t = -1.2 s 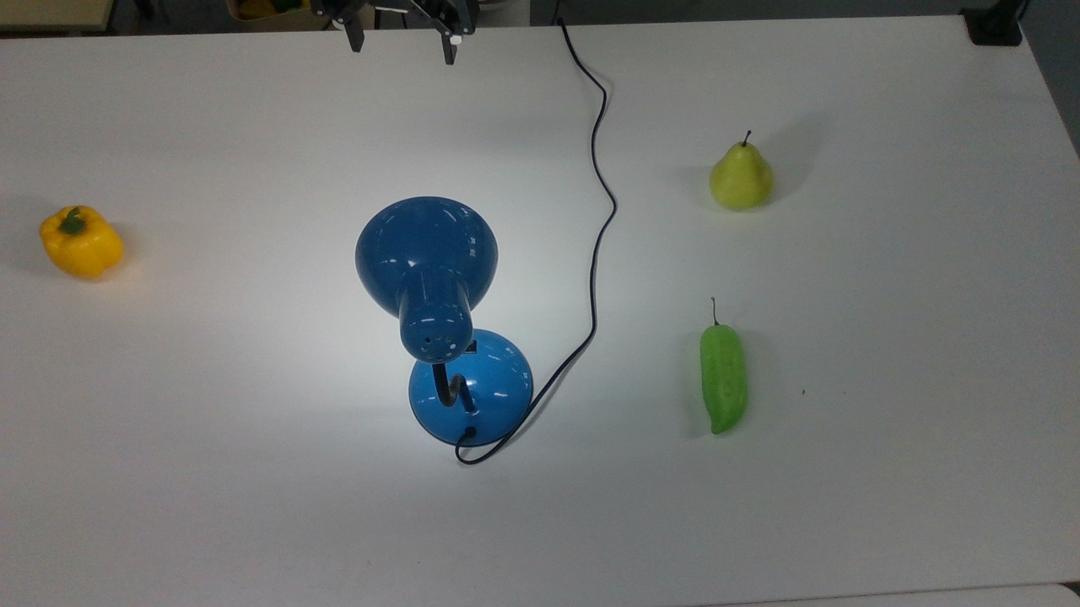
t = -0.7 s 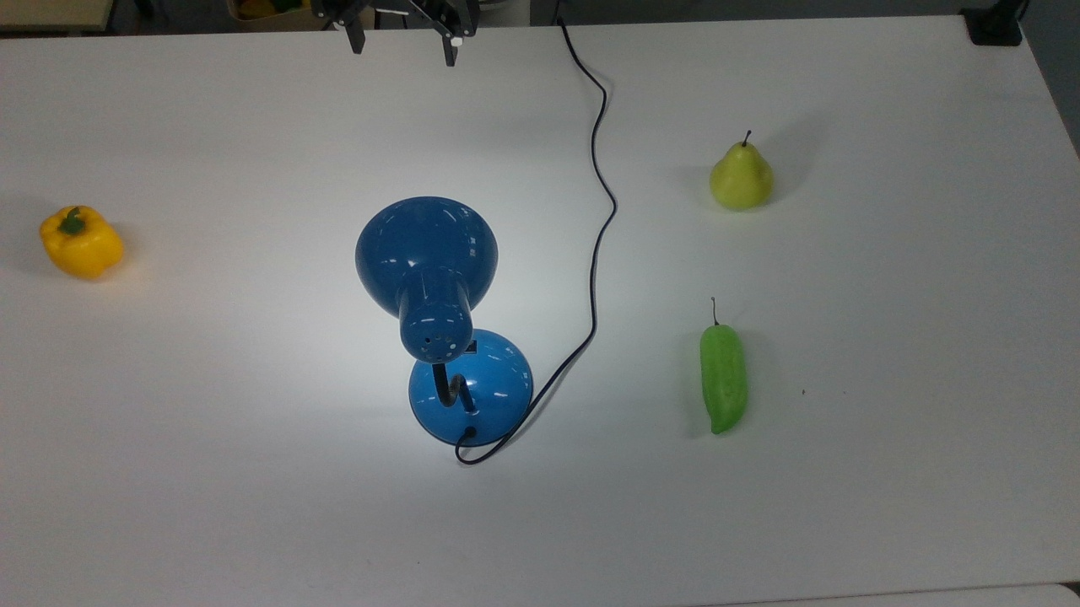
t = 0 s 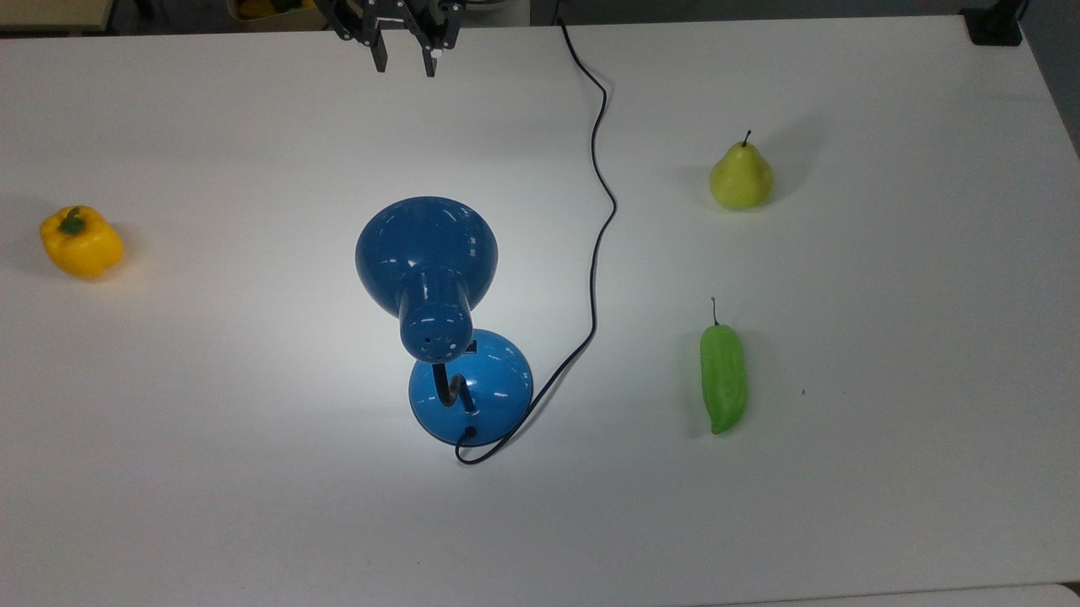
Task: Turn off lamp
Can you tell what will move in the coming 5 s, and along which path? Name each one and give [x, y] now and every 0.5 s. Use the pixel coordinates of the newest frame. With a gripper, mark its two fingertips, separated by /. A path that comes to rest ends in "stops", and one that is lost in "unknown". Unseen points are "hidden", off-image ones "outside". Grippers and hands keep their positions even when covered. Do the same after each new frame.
black two-finger robot gripper: [381, 71]/[430, 76] [400, 77]/[412, 79] [405, 152]/[413, 153] [415, 232]/[423, 232] [435, 287]/[443, 287] [453, 316]/[461, 316] [459, 331]/[468, 331] [464, 339]/[472, 339] stops

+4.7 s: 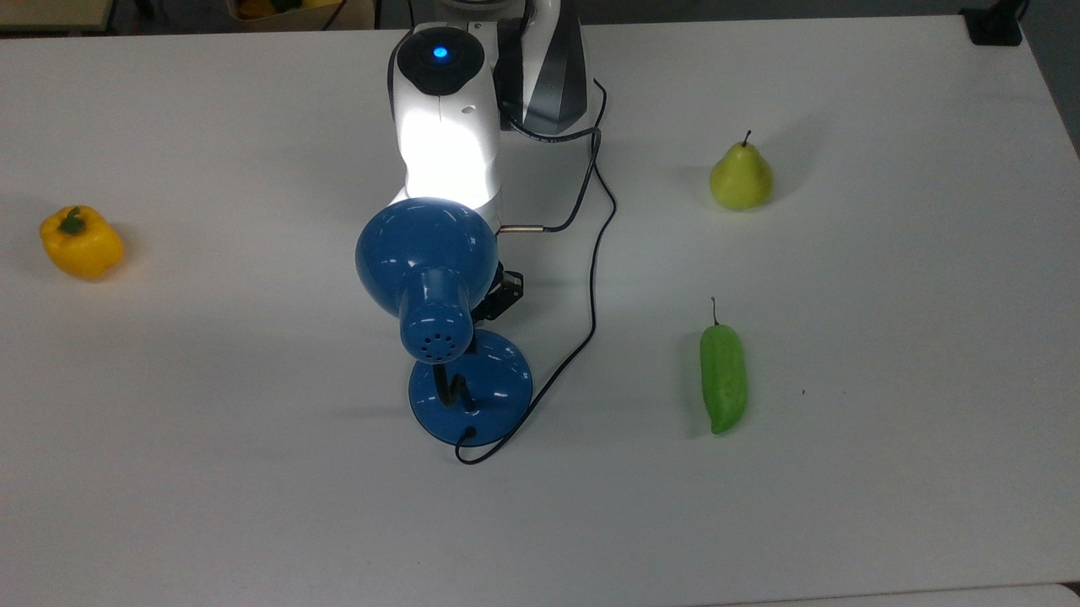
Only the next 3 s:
black two-finger robot gripper: [466, 346]/[474, 346] [466, 346]/[474, 346] [466, 342]/[474, 342] [464, 319]/[473, 319] [458, 280]/[466, 280] [435, 219]/[447, 220] [398, 162]/[450, 170]

